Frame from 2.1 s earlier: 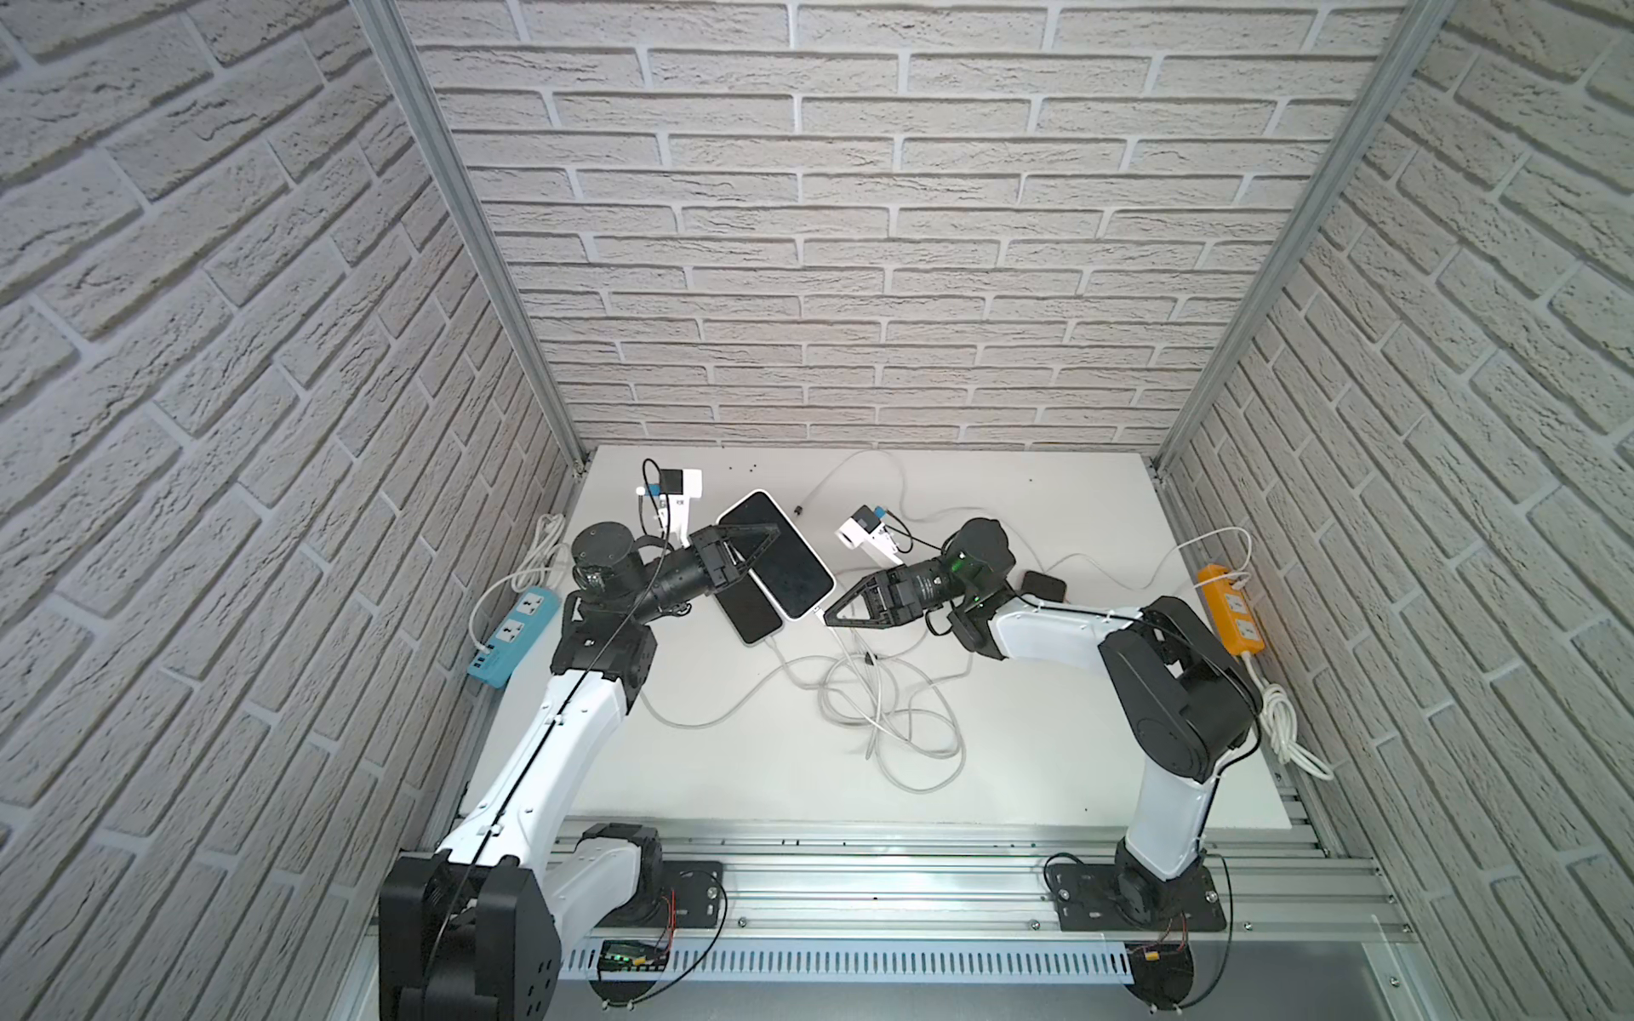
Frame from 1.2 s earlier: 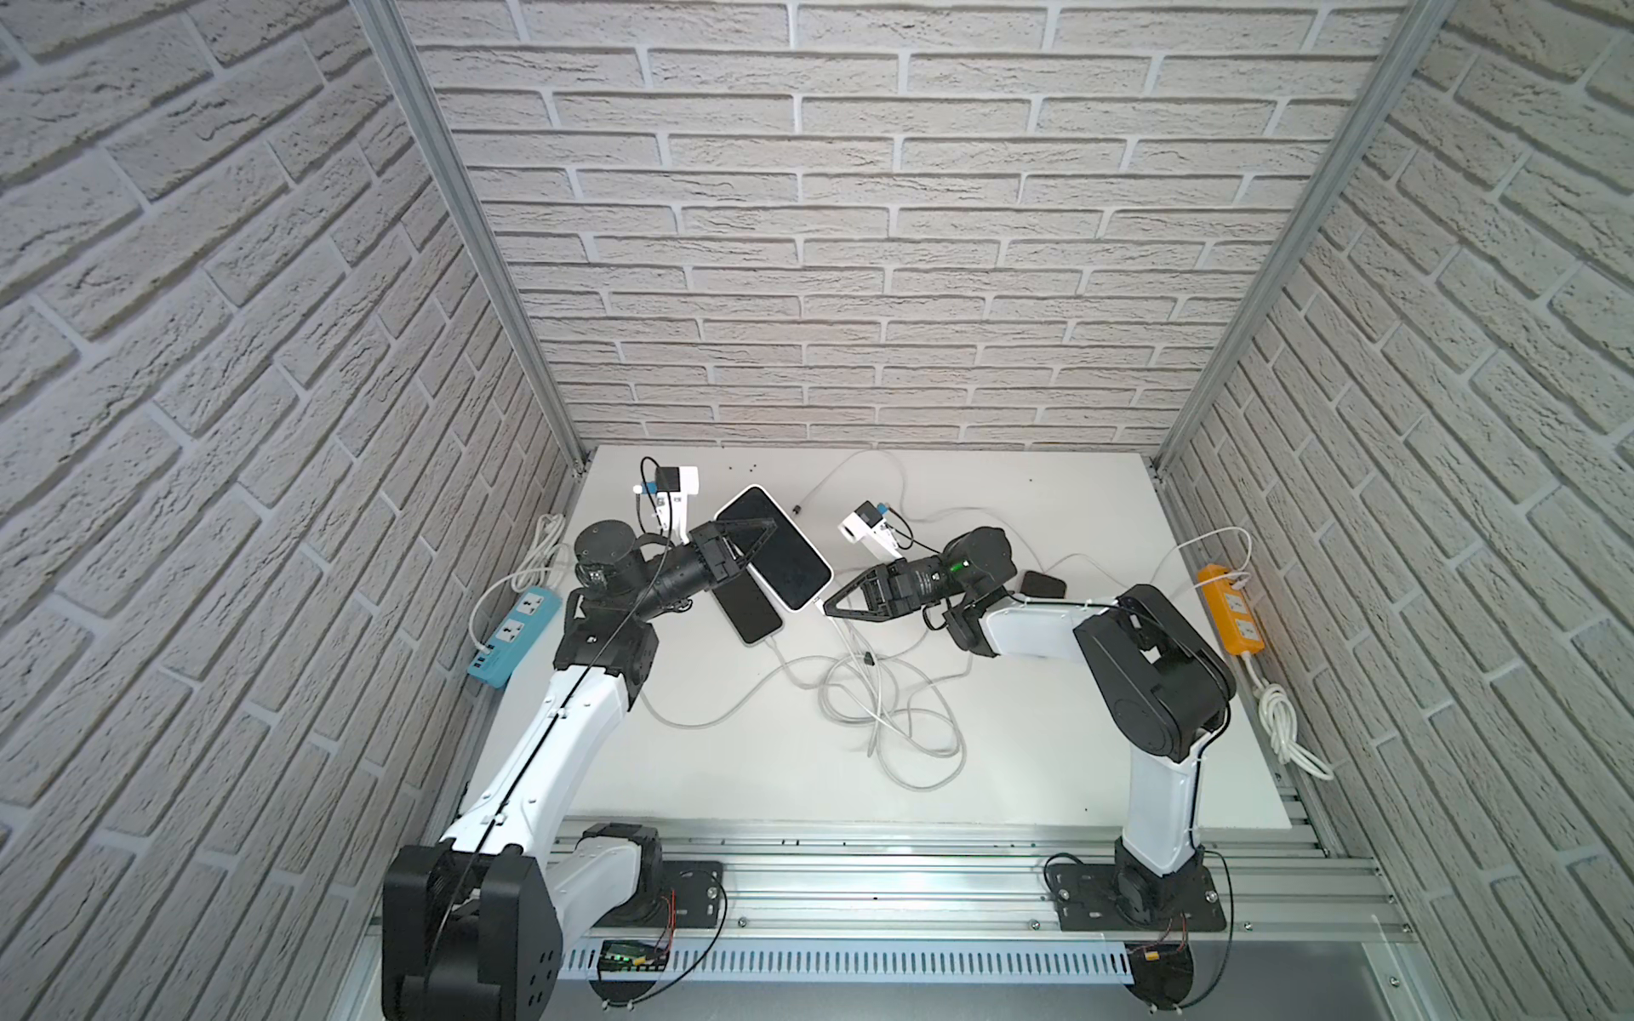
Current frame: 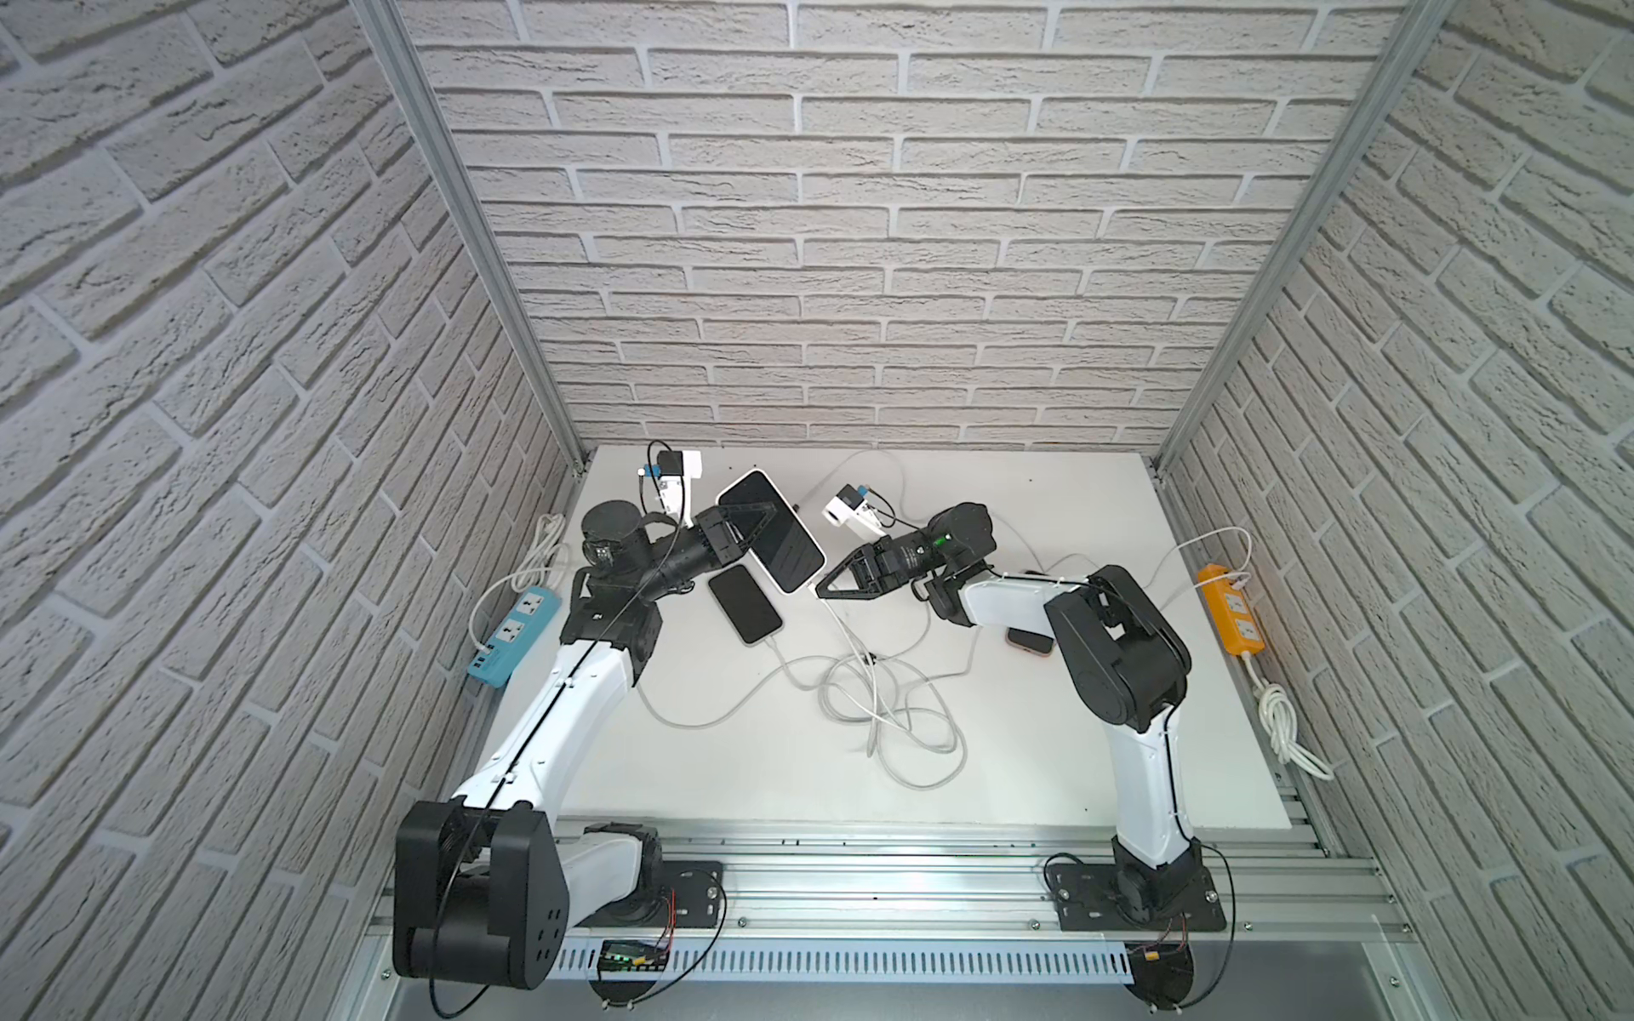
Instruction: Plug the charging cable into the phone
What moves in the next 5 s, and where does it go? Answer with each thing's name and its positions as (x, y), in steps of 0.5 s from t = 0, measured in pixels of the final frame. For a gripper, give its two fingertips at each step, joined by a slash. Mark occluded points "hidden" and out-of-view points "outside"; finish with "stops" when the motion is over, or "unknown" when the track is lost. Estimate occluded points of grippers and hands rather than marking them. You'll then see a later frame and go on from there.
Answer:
robot's right gripper: (819, 590)/(818, 591) (817, 578)/(817, 579) (812, 568)/(811, 569) (819, 570)/(818, 571) (821, 572)/(820, 573) (816, 576)/(815, 578) (810, 575)/(810, 576) (806, 577)/(806, 578) (804, 577)/(803, 578) (802, 570)/(801, 571) (843, 543)/(840, 553)

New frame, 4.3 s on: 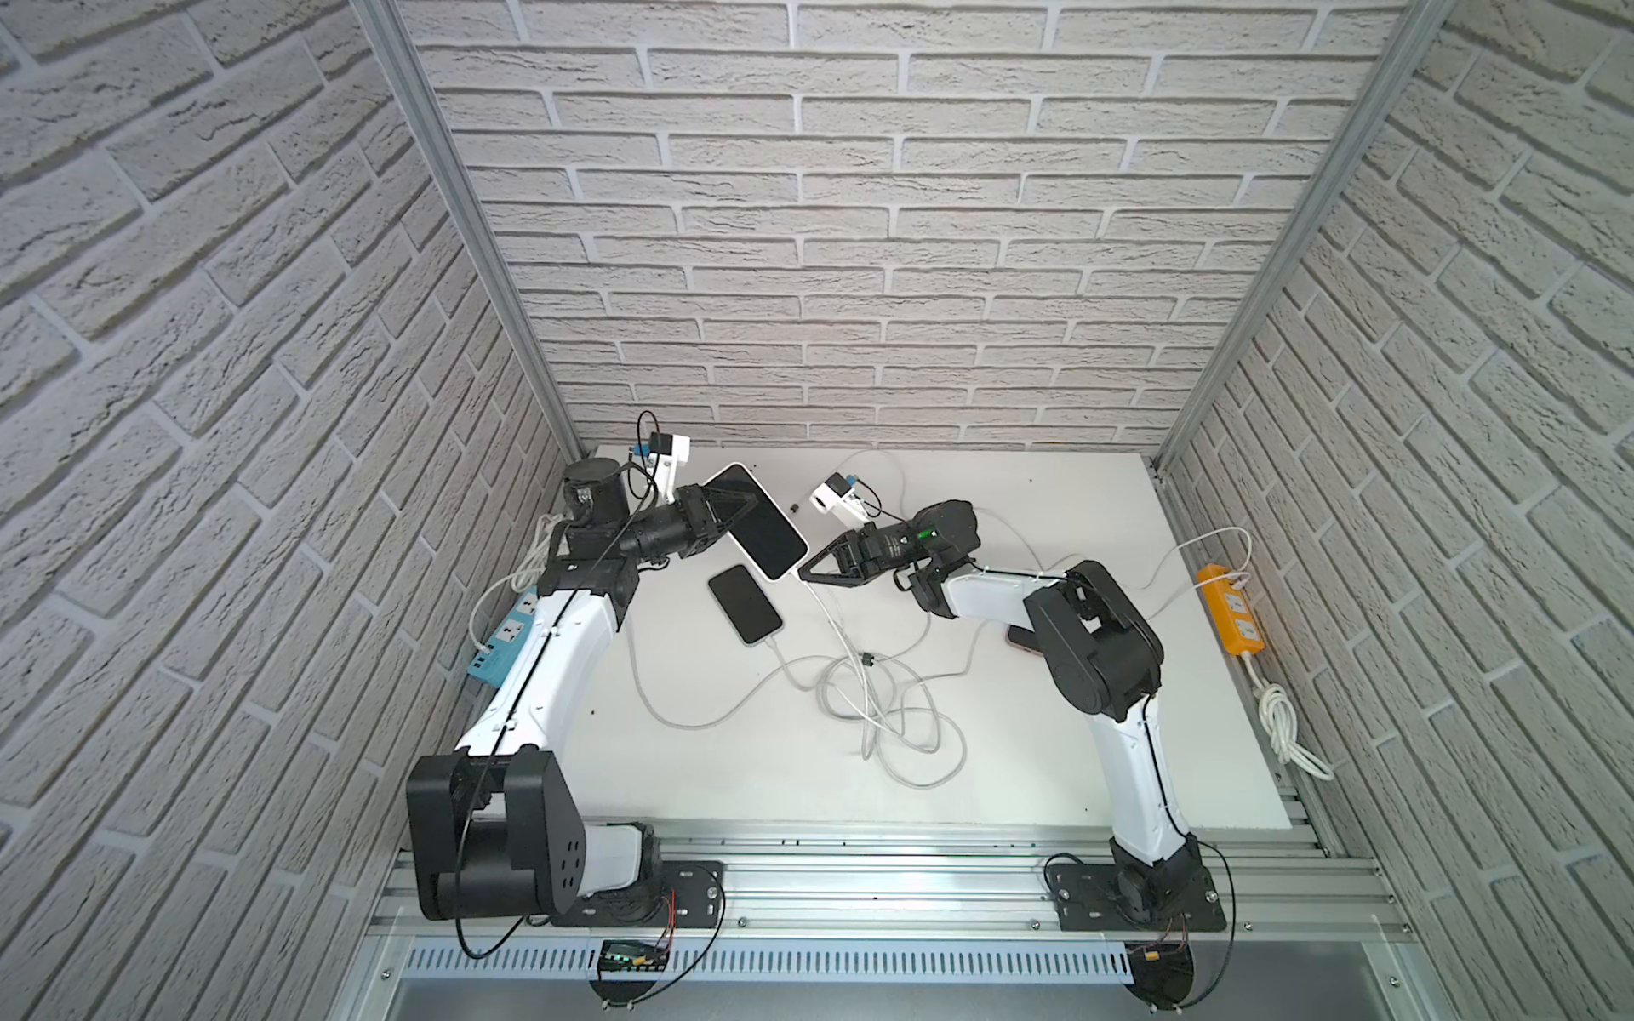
phone with white case: (753, 521) (771, 540) (787, 556) (807, 574) (808, 590) (801, 598) stops
phone with pink case: (1037, 613) (1037, 613) (1037, 613) (1037, 613) (1037, 613) (1037, 613) (1037, 613) (1021, 607) (1001, 600) (967, 599) (876, 618)
robot's left gripper: (754, 504)/(757, 501) (756, 513)/(758, 510) (771, 540)/(773, 536) (802, 562)/(805, 558) (793, 573)/(806, 557) (715, 561)/(762, 537) (763, 616)/(819, 601) (749, 656)/(804, 636) (749, 661)/(804, 640) (770, 635)/(815, 616) (803, 584)/(840, 564)
robot's right gripper: (802, 572)/(801, 573) (816, 566)/(814, 569) (873, 538)/(871, 552) (894, 571)/(907, 578) (919, 583)/(946, 586) (965, 595)/(1017, 597) (999, 607)/(1057, 620) (1003, 611)/(1060, 630) (1010, 612)/(1052, 627) (930, 597)/(973, 594) (861, 638)/(895, 621)

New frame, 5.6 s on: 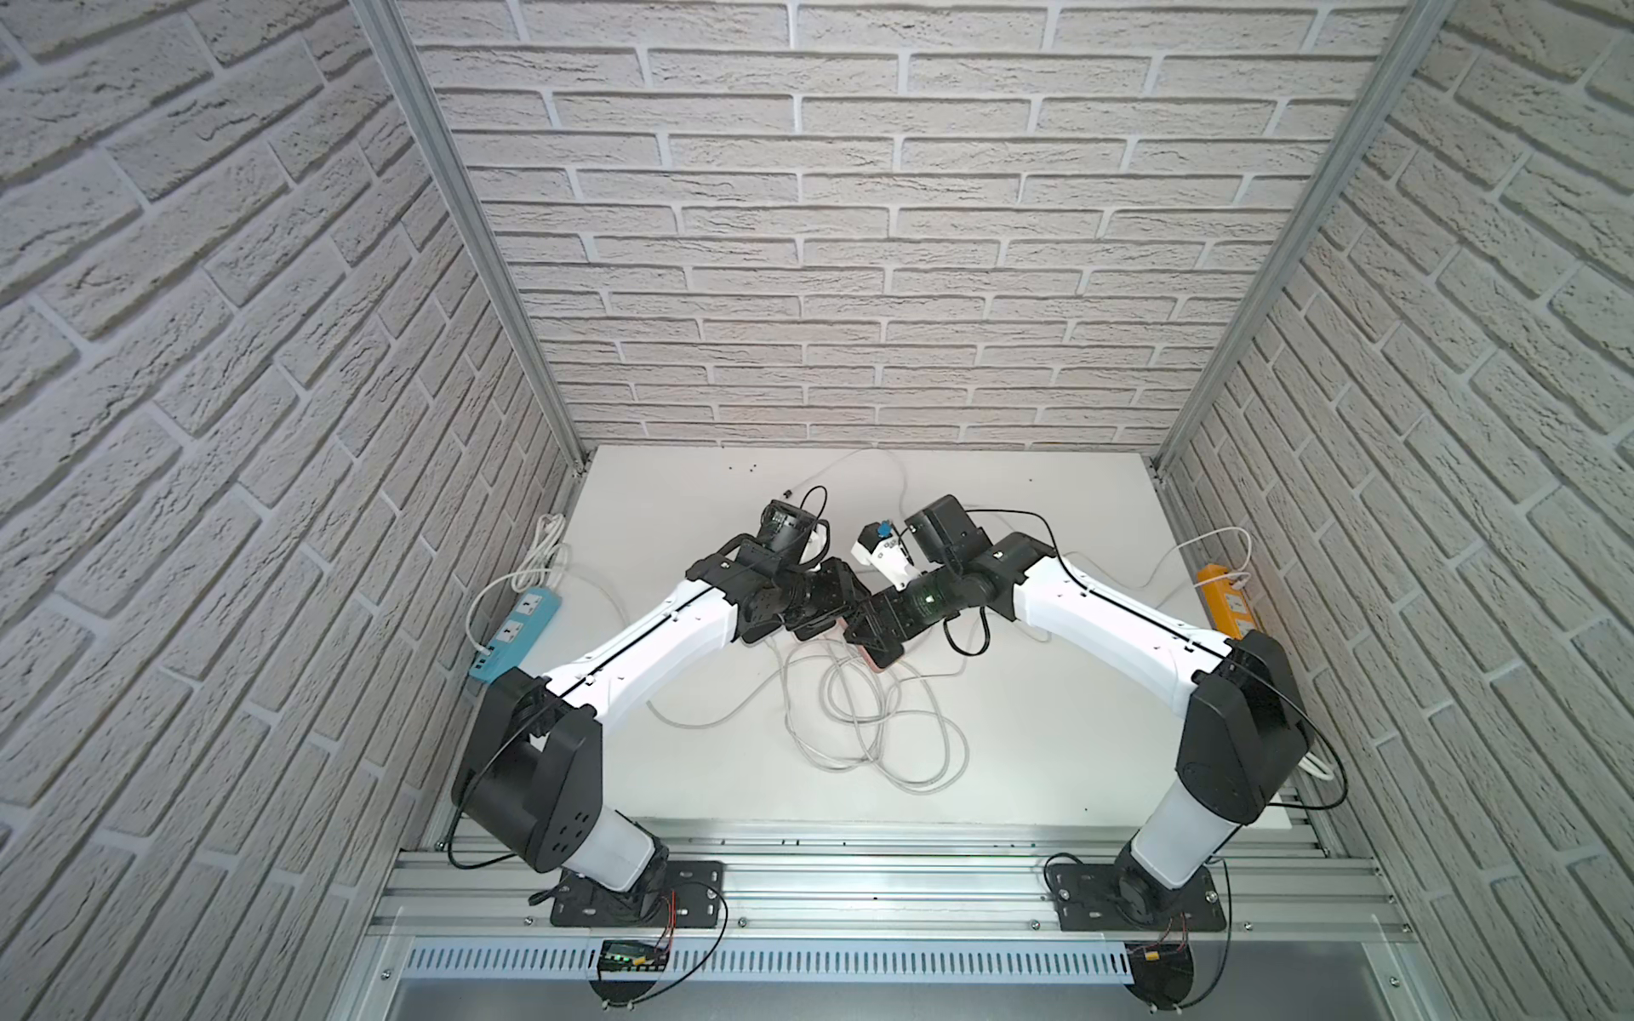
phone with pink case: (866, 618) (850, 615) (720, 628) (712, 653) (720, 667) (723, 669) (723, 661) (726, 621) (729, 581) (735, 544) (755, 527)
robot's left gripper: (847, 598)/(868, 588) (845, 587)/(849, 585) (714, 609)/(717, 605) (710, 635)/(714, 631) (716, 648)/(720, 644) (718, 652)/(721, 648) (719, 651)/(722, 647) (719, 651)/(723, 647) (721, 587)/(724, 584) (722, 523)/(724, 520) (753, 508)/(754, 506)
robot's right gripper: (846, 639)/(877, 621) (841, 634)/(873, 617) (832, 577)/(856, 554) (832, 588)/(836, 561) (840, 589)/(840, 567) (841, 582)/(841, 570) (838, 583)/(837, 577) (832, 580)/(833, 577) (830, 529)/(831, 528) (862, 613)/(863, 613) (832, 621)/(832, 621)

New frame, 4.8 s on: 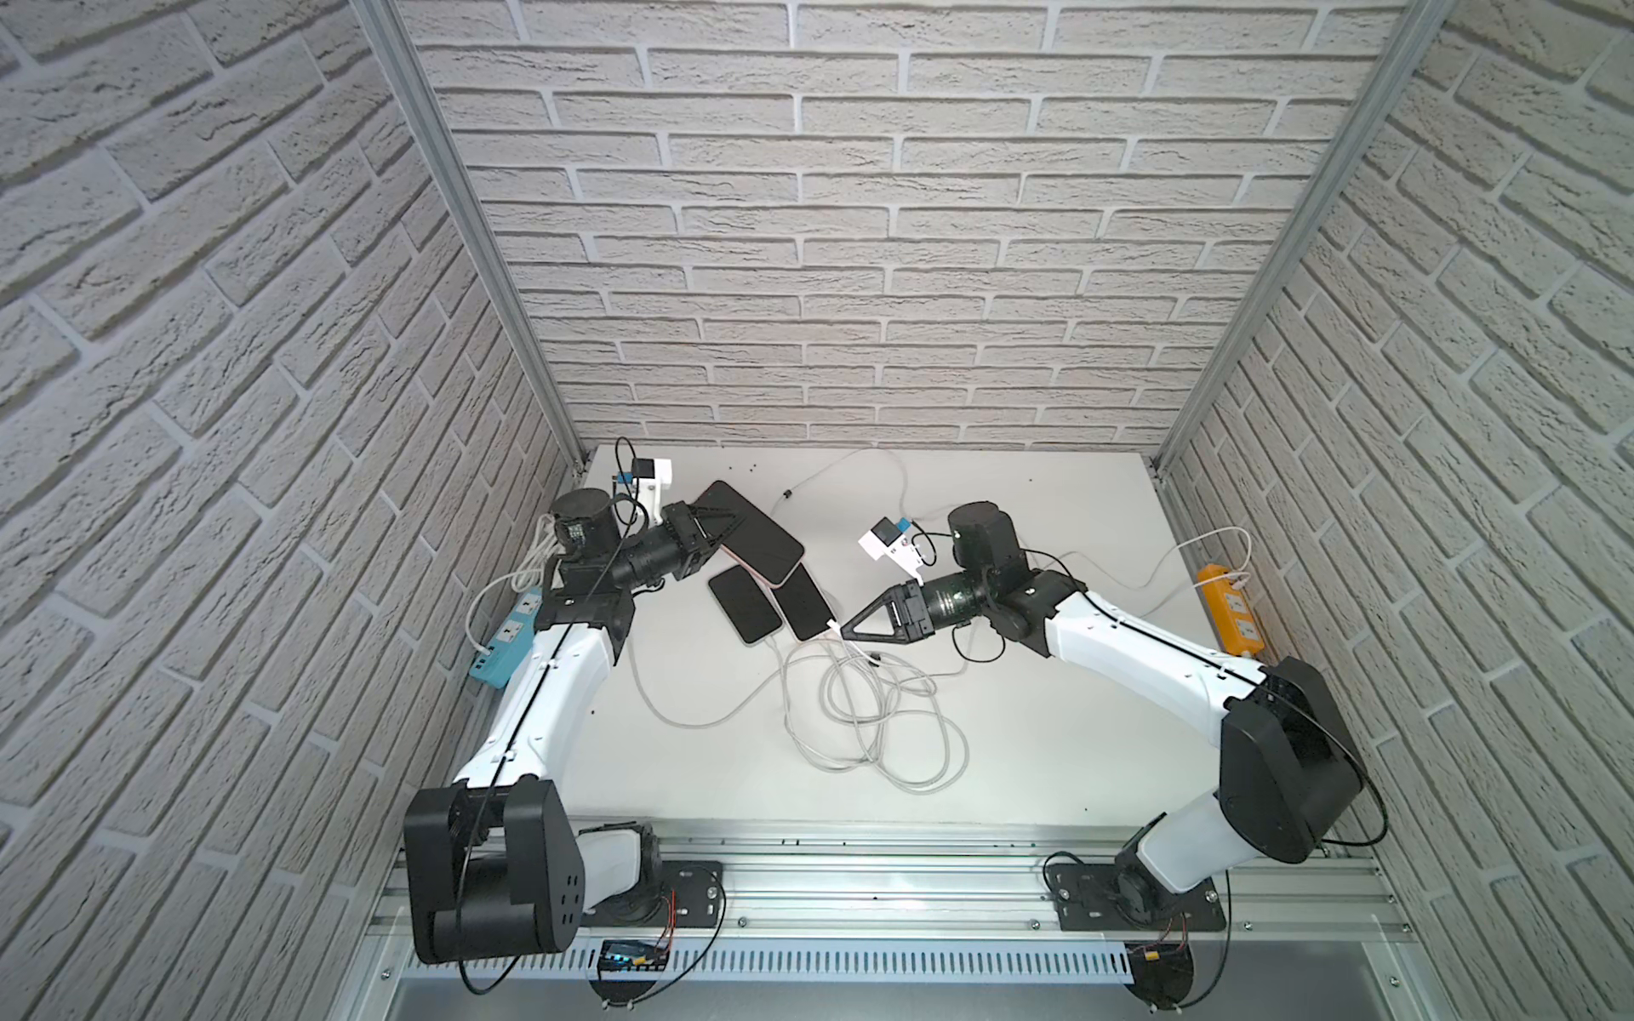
phone with pink case: (748, 531) (766, 521) (775, 526) stops
robot's left gripper: (739, 514)/(741, 512) (757, 502)/(758, 500) (768, 509)/(768, 506) stops
robot's right gripper: (842, 636)/(843, 636) (828, 613)/(828, 613) (830, 590)/(830, 590) stops

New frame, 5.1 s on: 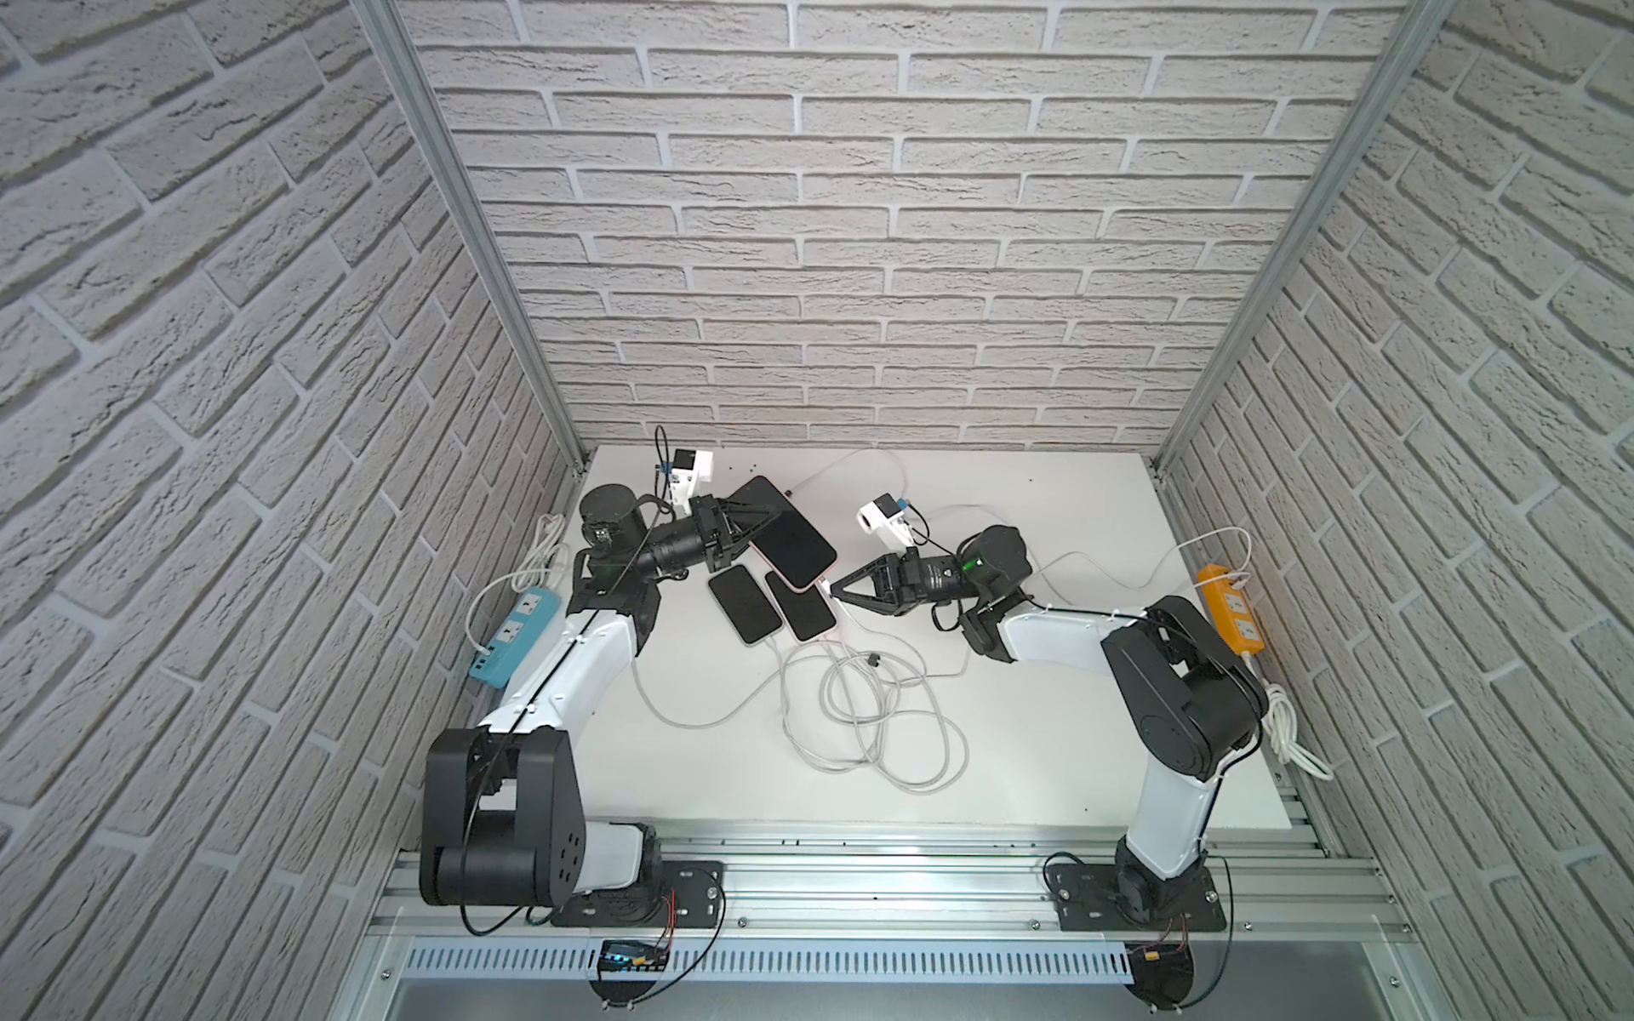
phone with pink case: (781, 531) (780, 529) (779, 527) (779, 525) (779, 524) (780, 526) (781, 527) (779, 526) (774, 519) (769, 512) (763, 503)
robot's right gripper: (830, 593)/(830, 594) (831, 597)/(830, 598) (831, 584)/(830, 585) (834, 579)/(833, 580) (835, 580)/(834, 582) (836, 582)/(835, 583) (838, 580)/(837, 581) (834, 576)/(833, 577) (828, 572)/(828, 573) (824, 563)/(824, 564) (820, 553)/(819, 554)

